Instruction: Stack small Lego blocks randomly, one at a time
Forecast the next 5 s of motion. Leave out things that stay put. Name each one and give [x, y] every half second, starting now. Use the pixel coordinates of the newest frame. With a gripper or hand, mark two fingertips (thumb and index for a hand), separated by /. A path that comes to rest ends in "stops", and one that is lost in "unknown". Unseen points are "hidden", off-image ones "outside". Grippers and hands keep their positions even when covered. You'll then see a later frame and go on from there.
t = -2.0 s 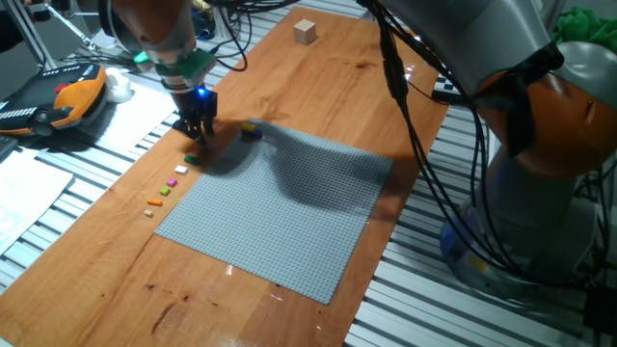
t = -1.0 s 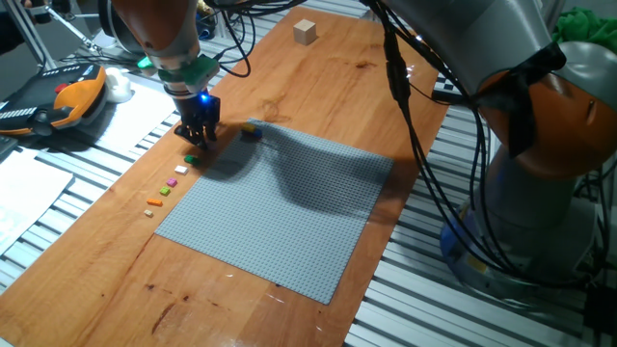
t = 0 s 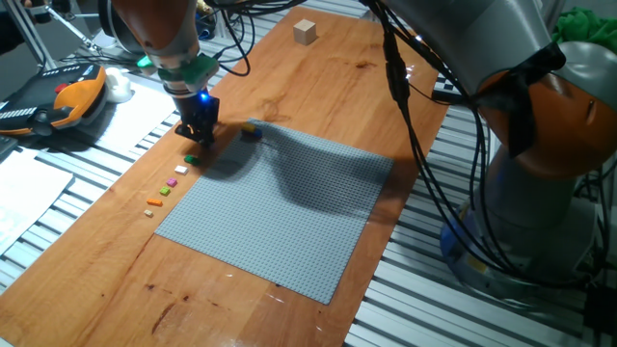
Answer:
gripper: [205, 143]/[208, 139] [205, 142]/[208, 138] [206, 130]/[206, 130] [205, 133]/[205, 132] [201, 138]/[211, 128] [200, 141]/[212, 128] [198, 143]/[205, 133] [200, 142]/[204, 133] stops

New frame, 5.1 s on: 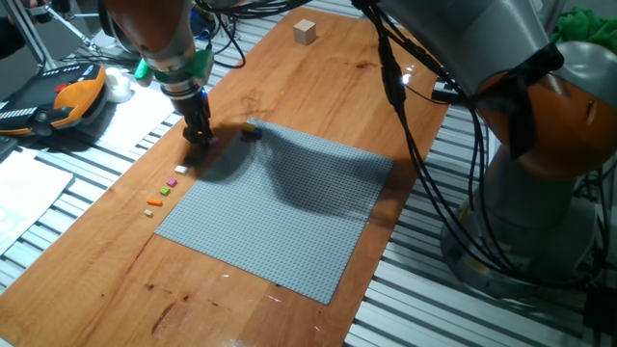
light pink Lego brick: [212, 141] [213, 140] [214, 138] [215, 137] [216, 137] [216, 137] [216, 137] [216, 137] [219, 136] [228, 137] [229, 136]
gripper: [204, 144]/[206, 135] [204, 142]/[206, 133] [204, 138]/[206, 131] [206, 135]/[207, 130] [207, 136]/[210, 127] [209, 137]/[211, 128] [210, 135]/[211, 131] [210, 135]/[211, 131] [210, 131]/[211, 128] [213, 114]/[213, 114] [211, 120]/[211, 119]

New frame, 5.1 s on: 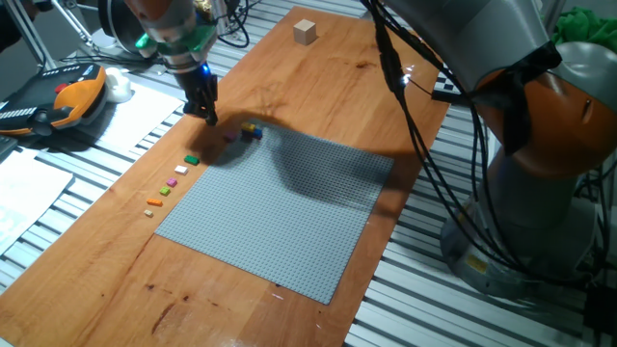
light pink Lego brick: [229, 136] [229, 136] [229, 136] [227, 133] [223, 129] [218, 128] [216, 133] stops
human hand: outside [51, 123]/[66, 113] [172, 130]/[181, 131] [219, 130]/[224, 136] [216, 127]/[220, 132] [213, 125]/[216, 132] [196, 131]/[200, 138] outside outside outside outside

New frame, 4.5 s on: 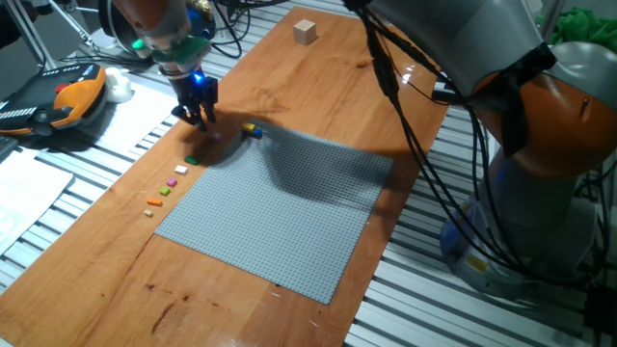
gripper: [202, 127]/[209, 119] [203, 127]/[211, 120] [205, 131]/[213, 124] [207, 134]/[215, 127] [208, 135]/[215, 128] [210, 133]/[213, 130] [208, 135]/[216, 128] [208, 135]/[216, 128] [209, 136]/[217, 129] [211, 135]/[215, 131] [217, 121]/[221, 118]

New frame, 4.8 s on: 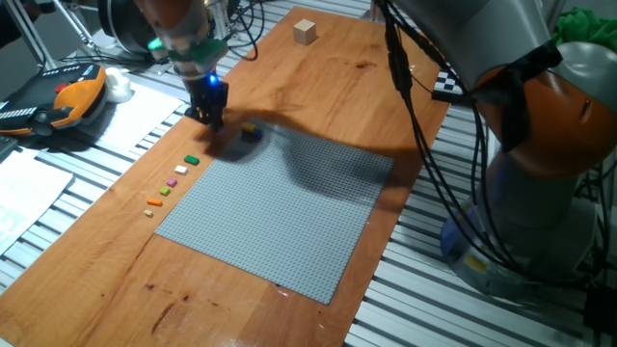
light pink Lego brick: [217, 128] [227, 126] [236, 124] [242, 124] [247, 124] stops
gripper: [213, 128]/[217, 125] [223, 113]/[227, 109] [233, 118]/[237, 114] [239, 120]/[243, 116] [243, 123]/[246, 119] [243, 123]/[247, 119] [244, 124]/[247, 120] [244, 125]/[248, 121] [245, 127]/[249, 123] [238, 126]/[248, 114] [217, 116]/[231, 104]

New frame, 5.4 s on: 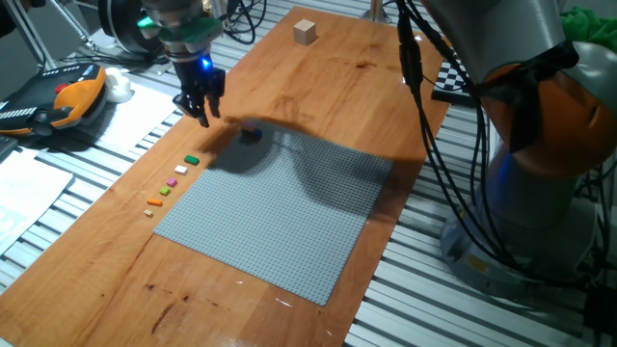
gripper: [204, 123]/[215, 114] [208, 120]/[210, 118] [207, 121]/[211, 117] [180, 140]/[193, 128] [176, 150]/[190, 137] [179, 156]/[193, 143] [182, 159]/[195, 146] [186, 160]/[194, 151] stops

